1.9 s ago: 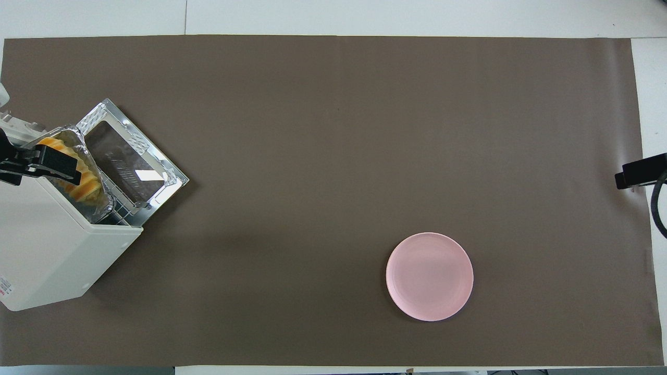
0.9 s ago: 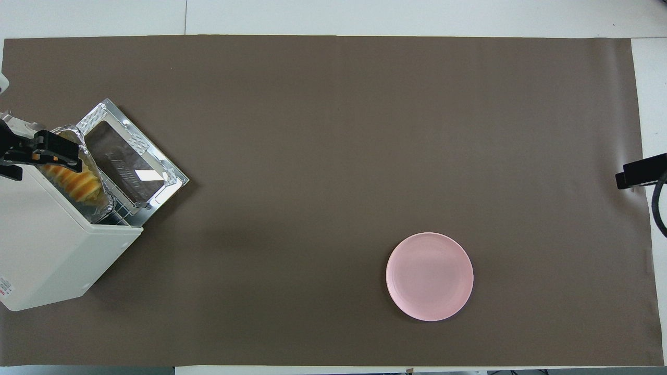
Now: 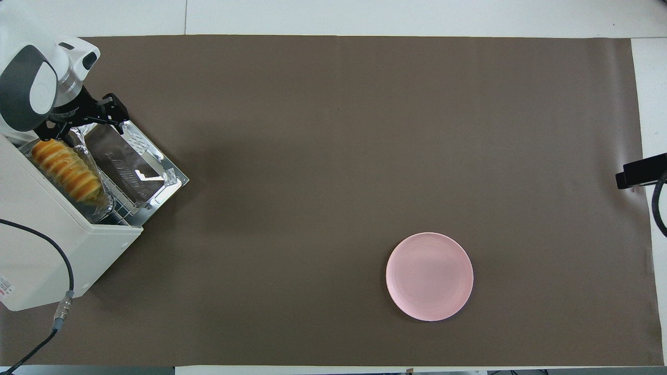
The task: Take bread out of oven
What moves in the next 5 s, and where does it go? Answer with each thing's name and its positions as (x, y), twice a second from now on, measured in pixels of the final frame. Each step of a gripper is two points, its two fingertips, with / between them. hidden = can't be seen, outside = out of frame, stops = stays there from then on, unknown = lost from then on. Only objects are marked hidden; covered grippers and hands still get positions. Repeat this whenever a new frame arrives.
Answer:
aluminium foil tray: (68, 176) (68, 176) (73, 174) (107, 167) (199, 163) (276, 184) (290, 191) stops
golden ridged bread loaf: (68, 170) (68, 170) (74, 167) (111, 154) (207, 145) (281, 170) (294, 179) stops
robot's left gripper: (116, 129)/(70, 141) (124, 144)/(81, 156) (114, 160)/(97, 165) (128, 141)/(127, 141) (219, 131)/(218, 131) (309, 174)/(309, 174) (317, 182)/(303, 180) (241, 135)/(194, 143) (140, 125)/(90, 138) (74, 137)/(22, 148) (69, 161)/(16, 172)
robot's right gripper: outside/(622, 181) outside/(622, 181) outside/(622, 181) outside/(622, 181) outside/(622, 181) outside/(632, 180) outside/(633, 180) outside/(621, 187) (567, 180)/(511, 184) (427, 176)/(382, 177) (352, 178)/(313, 176)

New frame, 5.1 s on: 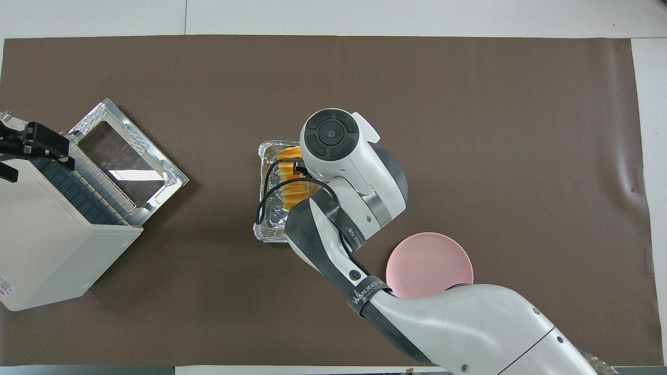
aluminium foil tray: (290, 192) (290, 192) (290, 192) (290, 189) (312, 171) (366, 138) (412, 124) (425, 137) (442, 135) (435, 135) (429, 138)
golden ridged bread loaf: (294, 179) (294, 179) (294, 179) (295, 178) (317, 158) (372, 124) (417, 110) (428, 125) (445, 122) (436, 125) (429, 128)
robot's left gripper: (66, 163)/(13, 174) (55, 194)/(0, 202) (60, 189)/(4, 194) (64, 187)/(9, 190) (84, 183)/(29, 182) (84, 181)/(29, 181) (81, 181)/(26, 182) stops
robot's right gripper: (349, 175)/(310, 172) (345, 182)/(308, 181) (337, 188)/(311, 188) (320, 188)/(320, 188) (340, 168)/(339, 168) (395, 130)/(394, 130) (447, 115)/(447, 115) (456, 129)/(455, 129) (473, 129)/(473, 129) (458, 136)/(457, 136) (465, 136)/(447, 134)

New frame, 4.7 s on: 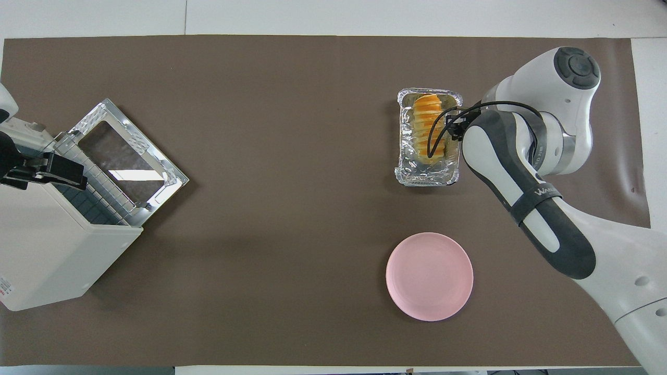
golden ridged bread loaf: (429, 128) (429, 128) (429, 128) (429, 128) (429, 128) (433, 127) (440, 125) (449, 129) hidden (416, 233) (422, 249)
robot's right gripper: (456, 136)/(453, 136) (475, 134)/(444, 131) (451, 125)/(412, 124) (454, 124)/(417, 122) (450, 121)/(413, 120) (437, 118)/(420, 118) (443, 113)/(438, 113) (448, 120)/(443, 120) (445, 155)/(439, 155) (411, 212)/(405, 212) (421, 239)/(416, 239)

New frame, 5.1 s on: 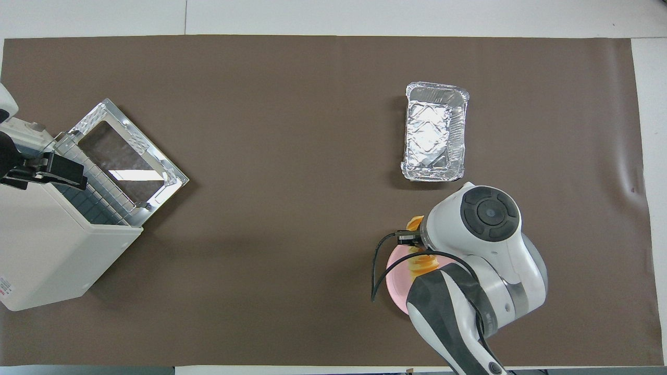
golden ridged bread loaf: (423, 251) (429, 266) (431, 272) stops
robot's right gripper: (423, 243)/(418, 243) (431, 261)/(426, 261) (430, 263)/(425, 263) (434, 265)/(422, 266) (438, 263)/(399, 266) (440, 226)/(397, 227) (471, 167)/(427, 166) (511, 141)/(465, 141) (605, 131)/(555, 130) (647, 170)/(591, 170) (659, 175)/(601, 174)

